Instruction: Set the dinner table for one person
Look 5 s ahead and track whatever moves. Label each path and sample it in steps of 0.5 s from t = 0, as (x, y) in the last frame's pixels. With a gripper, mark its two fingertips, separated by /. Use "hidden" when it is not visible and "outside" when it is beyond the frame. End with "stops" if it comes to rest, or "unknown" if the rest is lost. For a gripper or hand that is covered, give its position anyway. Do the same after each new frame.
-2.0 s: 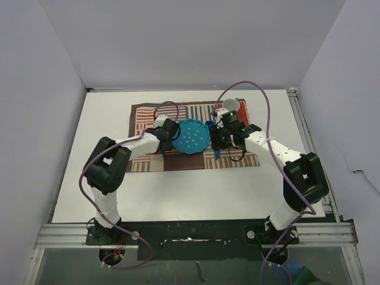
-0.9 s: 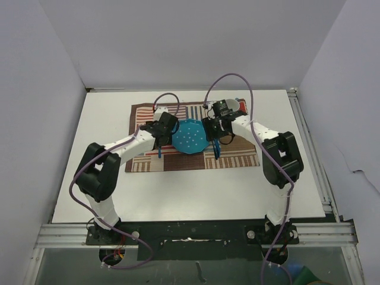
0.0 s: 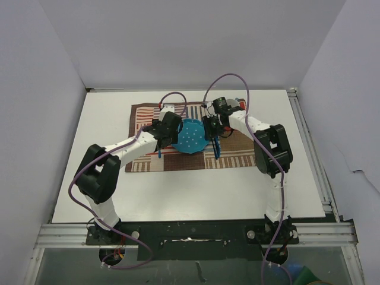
blue polka-dot plate: (191, 136) (188, 139) (184, 142) (182, 143) (183, 142) (184, 140) stops
robot's left gripper: (159, 137)/(171, 137) (160, 137)/(172, 138) (160, 137)/(172, 138) (160, 137)/(172, 138) (161, 138)/(172, 138) (160, 140)/(172, 141) (160, 141)/(172, 142) (157, 139)/(169, 140) (156, 131)/(169, 131) (150, 142)/(163, 142) (148, 142)/(162, 142)
robot's right gripper: (206, 139)/(209, 137) (203, 140)/(207, 138) (198, 143)/(201, 141) (199, 141)/(202, 140) (199, 137)/(201, 136) (199, 135)/(201, 134) (201, 132)/(204, 131) (198, 139)/(211, 134) (197, 142)/(210, 136) (214, 151)/(226, 148) (220, 161)/(221, 161)

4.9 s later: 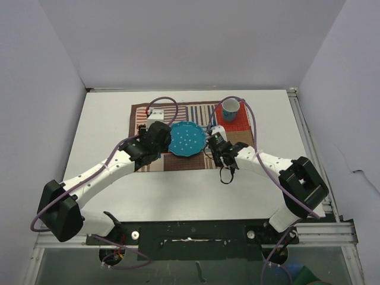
robot's right gripper: (220, 160)/(221, 160) (218, 166)/(219, 165) (217, 165)/(218, 164) (215, 162)/(217, 161) (215, 159)/(216, 159) (214, 161)/(215, 160) (212, 163)/(214, 162) (212, 162)/(213, 162) (212, 160)/(213, 160) (212, 160)/(214, 160) (215, 160)/(217, 159)

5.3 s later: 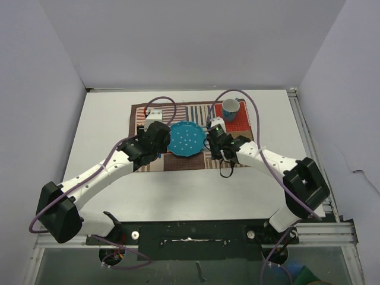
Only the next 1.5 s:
robot's left gripper: (148, 143)/(161, 143) (142, 147)/(155, 147) (132, 149)/(146, 147) (133, 150)/(146, 148)
robot's right gripper: (216, 153)/(221, 152) (222, 149)/(245, 146) (233, 149)/(256, 148) (233, 145)/(257, 145)

